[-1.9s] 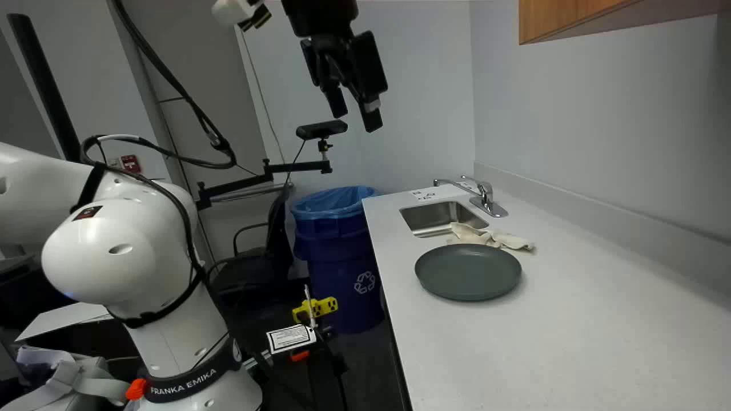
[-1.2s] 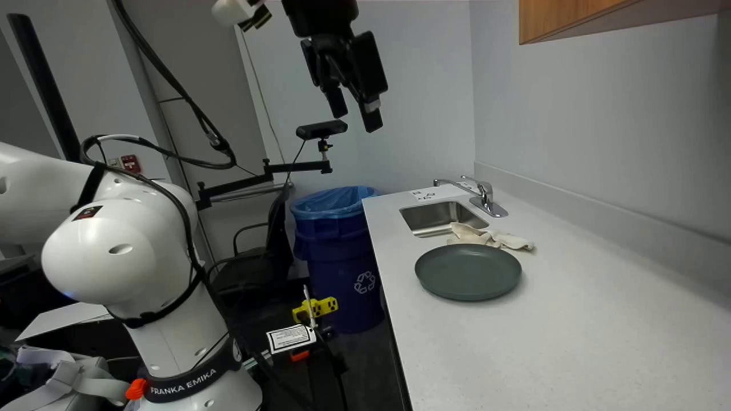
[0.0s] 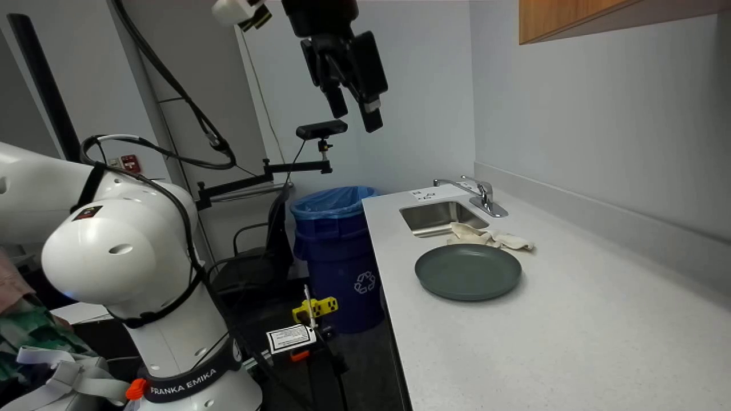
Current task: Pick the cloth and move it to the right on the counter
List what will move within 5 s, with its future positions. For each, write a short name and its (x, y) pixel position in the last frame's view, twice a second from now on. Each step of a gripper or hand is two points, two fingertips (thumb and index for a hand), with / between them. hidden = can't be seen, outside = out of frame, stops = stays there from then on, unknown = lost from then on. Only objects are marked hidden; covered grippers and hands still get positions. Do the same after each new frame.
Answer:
human hand on the left: (71, 328)/(66, 335) outside outside outside (64, 217)/(73, 225) outside outside outside outside outside outside
gripper: (374, 129)/(344, 117) (374, 129)/(344, 117) (381, 117)/(350, 108) (409, 106)/(377, 103) (420, 106)/(389, 103) (424, 124)/(393, 120) (458, 154)/(426, 152) (478, 173)/(448, 169) (480, 174)/(449, 170) (485, 205)/(454, 200) (488, 219)/(458, 216)

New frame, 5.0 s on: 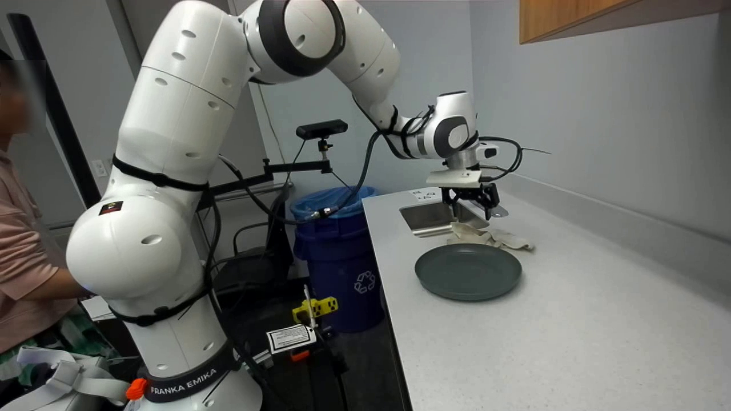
white cloth: (487, 239) (487, 239) (487, 239) (488, 238) (479, 225) (467, 200) (455, 193) (455, 181) (455, 170) (455, 168) (469, 162)
human hand on the left: outside outside outside outside outside (46, 232)/(59, 237) (8, 225)/(23, 234) (11, 215)/(24, 221) (13, 206)/(26, 209) outside outside
gripper: (488, 219)/(458, 216) (488, 231)/(460, 228) (484, 248)/(457, 243) (481, 247)/(469, 245) (469, 221)/(466, 220) (458, 193)/(455, 192) (441, 188)/(438, 187) (433, 180)/(430, 180) (438, 157)/(434, 157) (438, 161)/(434, 161) (450, 157)/(446, 157)

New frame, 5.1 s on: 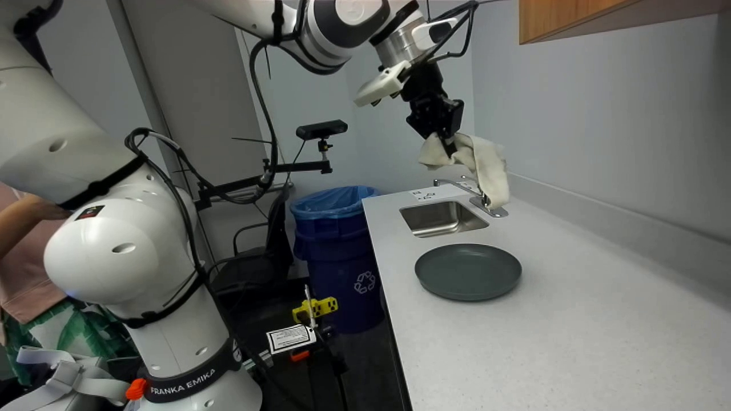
white cloth: (472, 161) (501, 126) (503, 72) (498, 24) hidden hidden (524, 17) hidden hidden hidden hidden
gripper: (453, 155)/(450, 155) (477, 121)/(473, 122) (482, 65)/(479, 68) outside outside outside outside (545, 34)/(543, 36) outside outside outside

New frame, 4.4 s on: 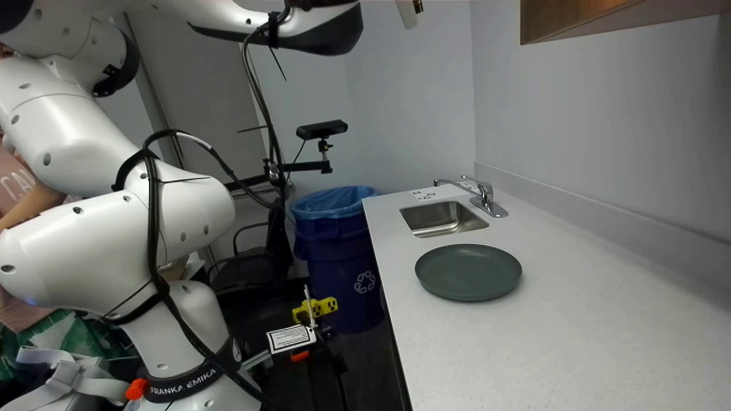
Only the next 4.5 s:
white cloth: hidden hidden hidden (556, 109) (538, 196) (536, 253) (528, 308) (523, 333) stops
gripper: outside outside (534, 19)/(531, 21) (550, 104)/(547, 105) (534, 189)/(531, 187) (516, 228)/(514, 226) (512, 248)/(503, 238) (507, 245)/(489, 227) (494, 218)/(476, 205) (473, 202)/(457, 191)

